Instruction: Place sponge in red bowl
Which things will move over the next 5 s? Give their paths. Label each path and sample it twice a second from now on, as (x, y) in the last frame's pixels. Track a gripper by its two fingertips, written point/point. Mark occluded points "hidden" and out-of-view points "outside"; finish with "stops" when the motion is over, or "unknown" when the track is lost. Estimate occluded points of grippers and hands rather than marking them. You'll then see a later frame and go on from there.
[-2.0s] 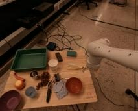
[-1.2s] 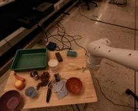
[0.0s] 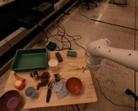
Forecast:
robot's right gripper: (83, 71)/(96, 76) (81, 68)/(94, 70) (80, 67)/(91, 65) (82, 66)/(90, 62) (84, 64)/(89, 57) (86, 63)/(88, 56) (86, 67)/(88, 57) (85, 70)/(87, 58) (89, 68)/(89, 56) (93, 64)/(92, 52) (93, 63)/(93, 52)

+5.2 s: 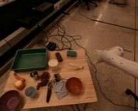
robot's right gripper: (93, 61)/(93, 50) (91, 54)/(92, 44) (85, 54)/(87, 44) (80, 55)/(81, 46) (81, 54)/(81, 46) (79, 56)/(79, 48) (78, 58)/(78, 50) (76, 59)/(76, 50) (75, 58)/(76, 50) (75, 57)/(76, 51) (75, 59)/(76, 48)

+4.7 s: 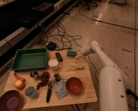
robot's right gripper: (75, 58)/(76, 49) (75, 59)/(76, 48) (75, 58)/(76, 48) (75, 56)/(75, 45) (75, 55)/(75, 45) (75, 55)/(75, 45) (72, 57)/(72, 47) (69, 58)/(69, 47) (72, 57)/(73, 47) (72, 57)/(73, 47) (72, 57)/(72, 48)

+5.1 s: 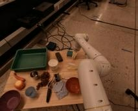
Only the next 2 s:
robot's right gripper: (72, 58)/(73, 48) (72, 56)/(73, 50) (72, 54)/(72, 53) (72, 54)/(72, 54) (72, 54)/(72, 54)

